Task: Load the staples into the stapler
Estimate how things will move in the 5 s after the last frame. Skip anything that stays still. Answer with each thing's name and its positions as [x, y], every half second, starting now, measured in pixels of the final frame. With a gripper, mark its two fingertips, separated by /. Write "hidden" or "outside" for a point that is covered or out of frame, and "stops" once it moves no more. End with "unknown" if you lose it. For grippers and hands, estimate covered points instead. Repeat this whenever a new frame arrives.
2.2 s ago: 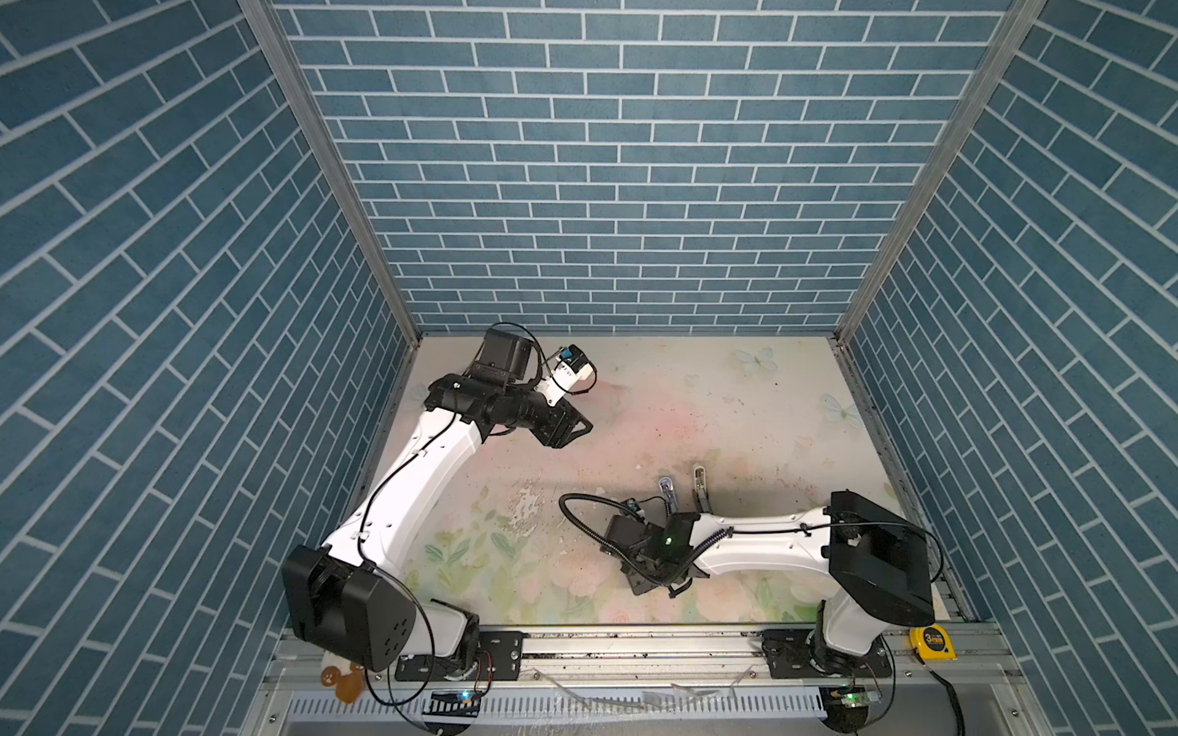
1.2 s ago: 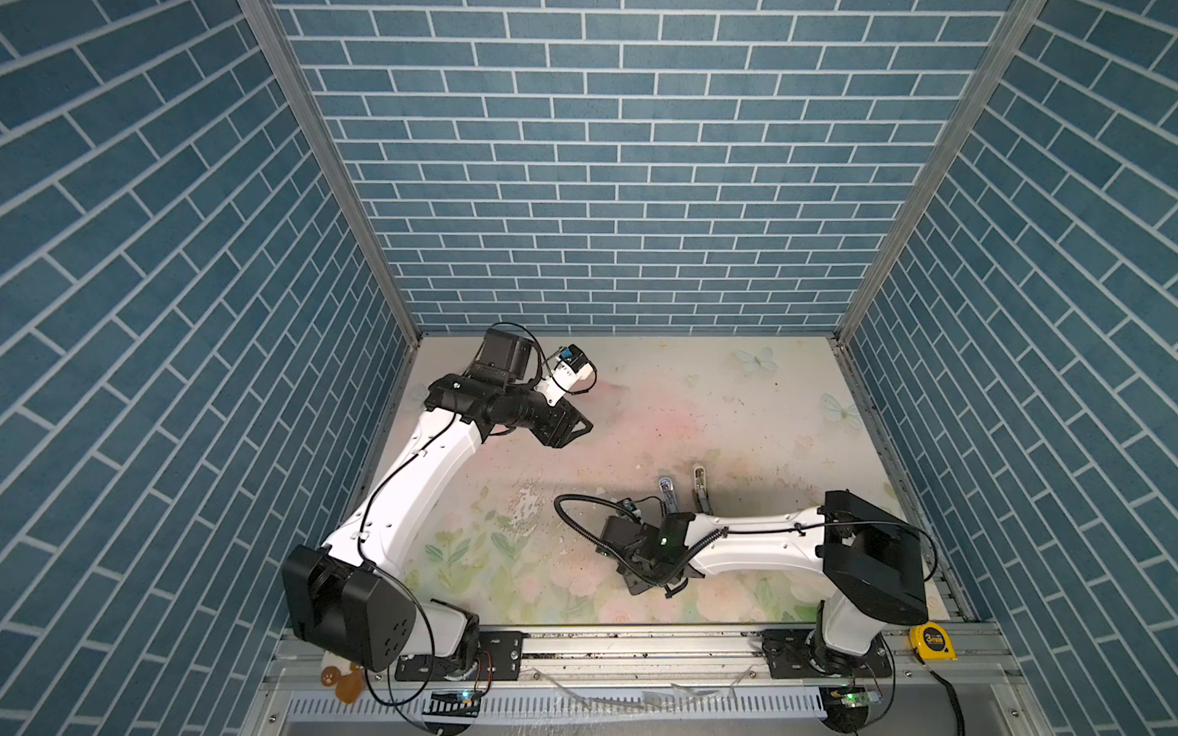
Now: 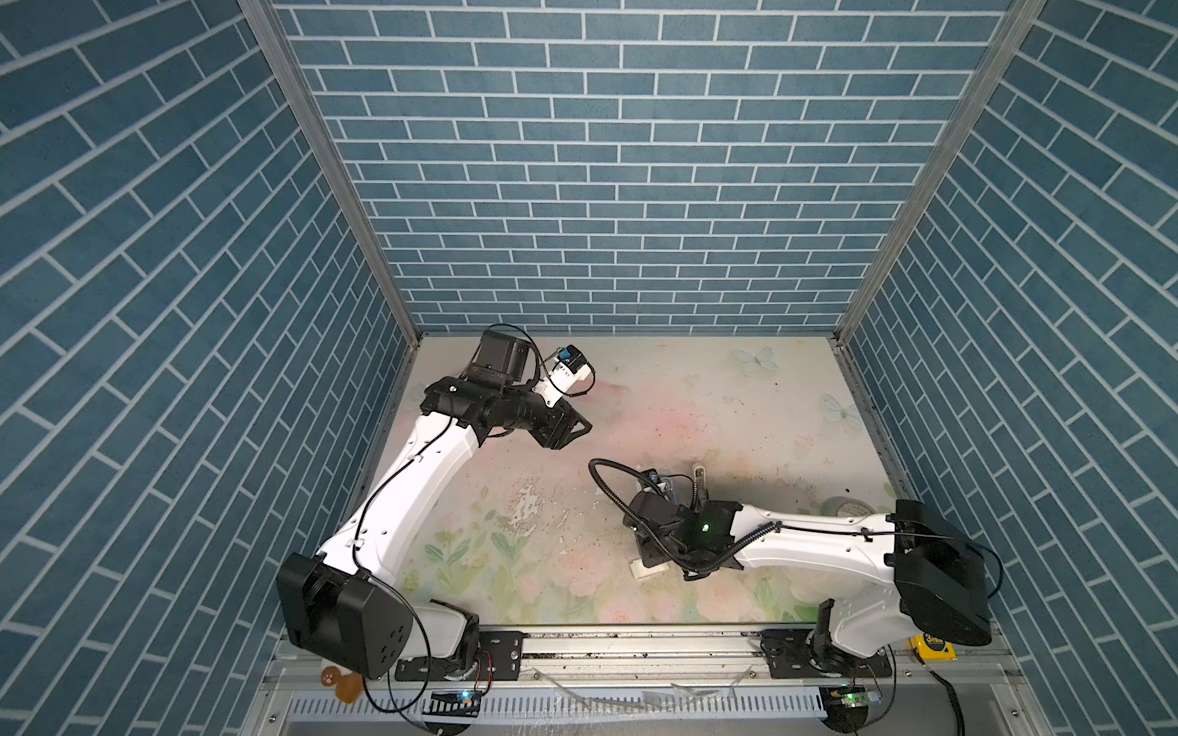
robot's right gripper: [647, 535]/[652, 534] [668, 500]/[673, 499] [678, 500]/[682, 499] [672, 497]/[676, 495] [672, 501]/[676, 500] stops

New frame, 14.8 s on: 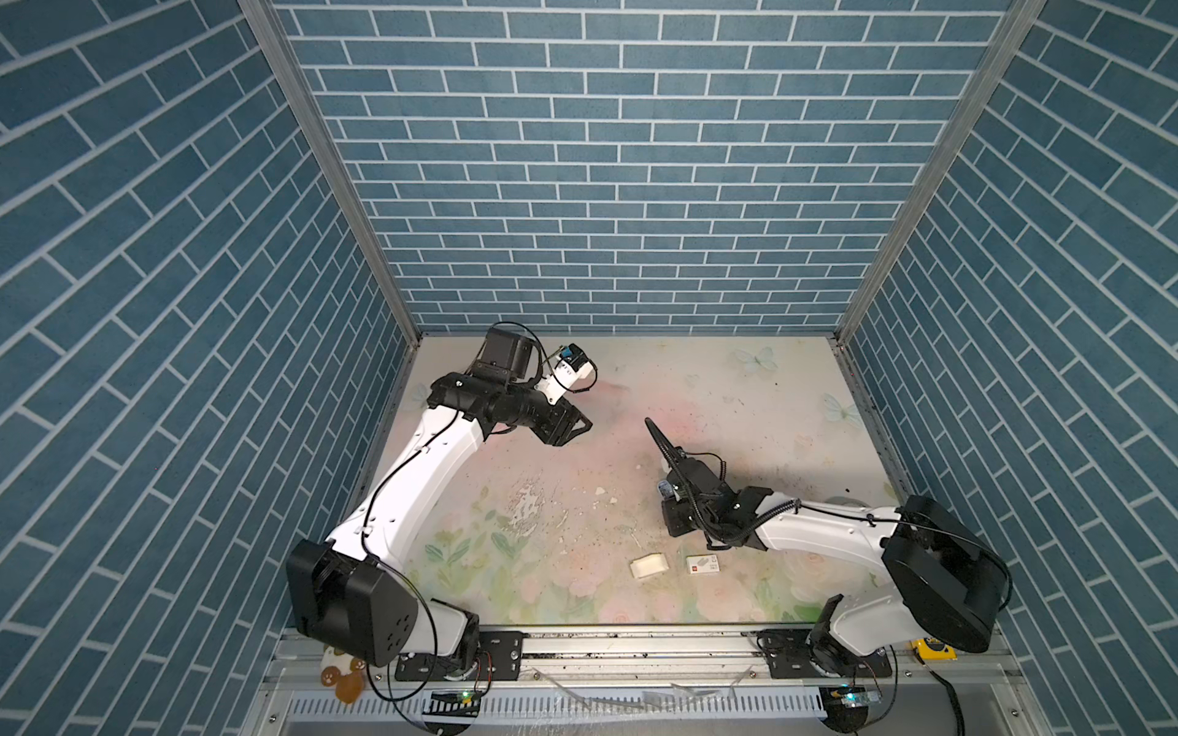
blue stapler: [672, 495] [672, 495] [672, 495] [672, 495] [672, 495] [670, 495] [654, 492] [618, 490] stops
robot's left gripper: [570, 408]/[589, 426] [570, 408]/[589, 425] [570, 408]/[589, 425] [569, 408]/[588, 428] [565, 409]/[584, 430] [560, 410]/[580, 432] [547, 411]/[568, 431] [531, 414]/[552, 433] [531, 415]/[552, 434] [534, 409]/[557, 431] [550, 410]/[569, 422]
robot's right gripper: [664, 508]/[673, 505] [667, 512]/[676, 509] [668, 509]/[679, 505] [669, 514]/[685, 508] [668, 515]/[684, 510] [671, 517]/[683, 512] [655, 509]/[663, 505] [618, 503]/[626, 497] [621, 506]/[630, 499] [625, 492]/[635, 486] [645, 518]/[650, 518]

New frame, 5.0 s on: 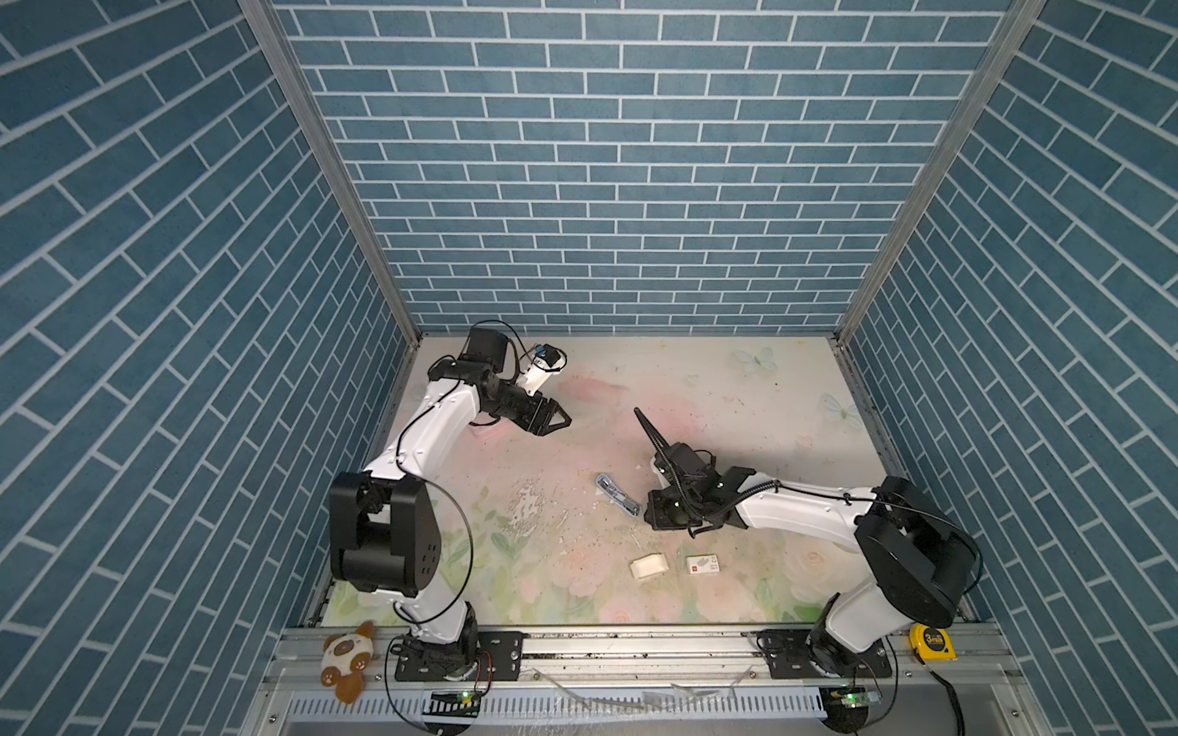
robot's left gripper: [550, 410]/[569, 422] [572, 428]/[586, 436] [584, 454]/[597, 460] [585, 463]/[598, 469] [587, 473]/[599, 478] [584, 470]/[596, 481] [572, 474]/[578, 492] [582, 483]/[584, 501] [589, 486]/[590, 501] stops

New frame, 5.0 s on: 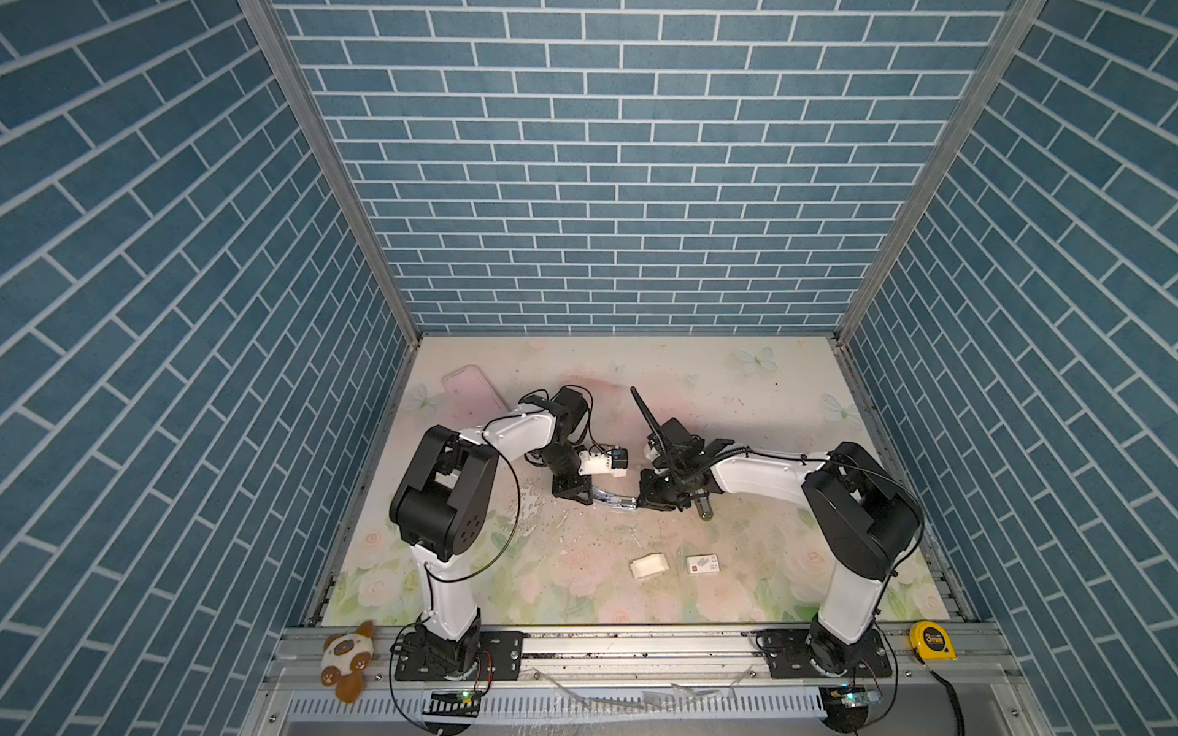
blue stapler: [615, 499] [617, 495] [618, 497] [622, 486] [625, 475] [629, 474] [631, 478] [628, 477] [625, 480] [619, 485] [612, 487]
robot's left gripper: [590, 493]/[590, 504] [594, 486]/[594, 496] [596, 489]/[596, 498] [596, 490]/[597, 499] [595, 500]/[595, 506] [597, 482]/[601, 497] [604, 450]/[614, 466] [610, 444]/[620, 454] [598, 464]/[608, 473] [589, 482]/[598, 491] [585, 491]/[597, 502]
robot's right gripper: [639, 503]/[643, 504] [639, 503]/[643, 503] [639, 501]/[642, 501] [640, 502]/[643, 502] [641, 503]/[644, 503] [652, 496]/[660, 497] [659, 489]/[668, 490] [667, 488]/[675, 490] stops

